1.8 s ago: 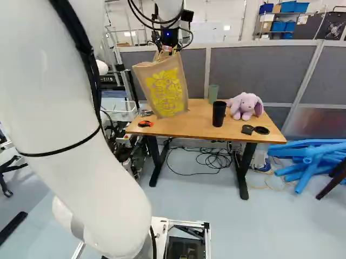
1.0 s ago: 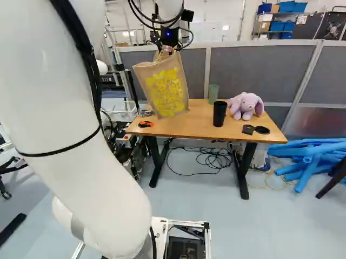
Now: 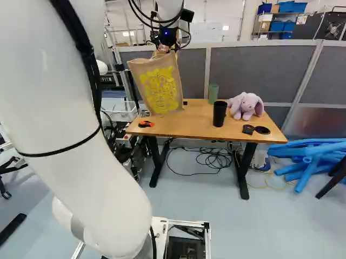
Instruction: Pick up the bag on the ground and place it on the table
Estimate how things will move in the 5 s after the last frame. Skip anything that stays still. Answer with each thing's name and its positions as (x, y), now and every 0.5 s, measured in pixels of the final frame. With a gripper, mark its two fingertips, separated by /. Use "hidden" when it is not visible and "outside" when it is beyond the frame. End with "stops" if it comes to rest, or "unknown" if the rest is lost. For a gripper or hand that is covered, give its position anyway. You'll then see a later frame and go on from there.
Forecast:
burlap tote bag with yellow lemon print: (158, 84) (162, 89) (168, 94) (173, 99) (174, 104) (173, 108) (172, 106) (173, 104) (174, 102) (176, 101) (179, 102)
black gripper with orange fingertips: (166, 58)/(168, 60) (170, 63)/(172, 66) (176, 70)/(178, 73) (180, 77)/(183, 79) (182, 83)/(184, 85) (182, 88)/(184, 90) (181, 89)/(183, 91) (179, 90)/(182, 92) (178, 91)/(180, 93) (179, 91)/(181, 94) (182, 92)/(184, 94)

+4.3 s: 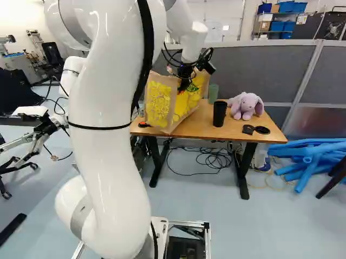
burlap tote bag with yellow lemon print: (175, 101) (178, 102) (180, 102) (182, 104) stops
black gripper with orange fingertips: (177, 91)/(180, 93) (180, 92)/(183, 94) (184, 93)/(186, 95) (186, 96)/(188, 98) (188, 99)/(190, 101) (188, 96)/(193, 101) (186, 92)/(195, 101) (184, 87)/(197, 101) (184, 81)/(197, 96) (184, 74)/(198, 90) (184, 68)/(198, 84)

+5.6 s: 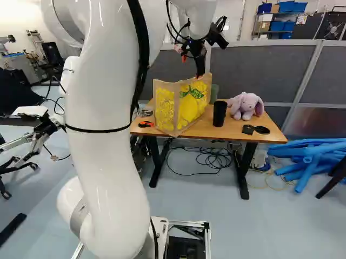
burlap tote bag with yellow lemon print: (182, 105) (183, 105) (182, 103) (180, 100) (178, 98) (176, 95) stops
black gripper with orange fingertips: (183, 62)/(198, 78) (183, 62)/(198, 78) (183, 62)/(198, 78) (183, 62)/(198, 78) (183, 62)/(198, 78) (183, 62)/(198, 78) (183, 62)/(198, 79) (183, 65)/(198, 81) (182, 70)/(198, 85) (181, 77)/(197, 91) (179, 86)/(196, 99)

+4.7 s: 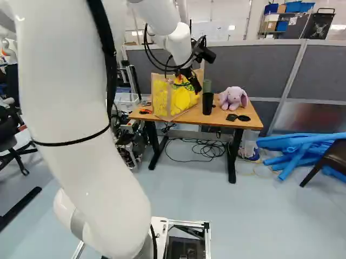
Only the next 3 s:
black gripper with orange fingertips: (180, 80)/(197, 94) (178, 91)/(195, 103) (176, 101)/(190, 110) (172, 109)/(185, 116) (168, 116)/(181, 121) (165, 121)/(177, 126) (163, 124)/(175, 128)

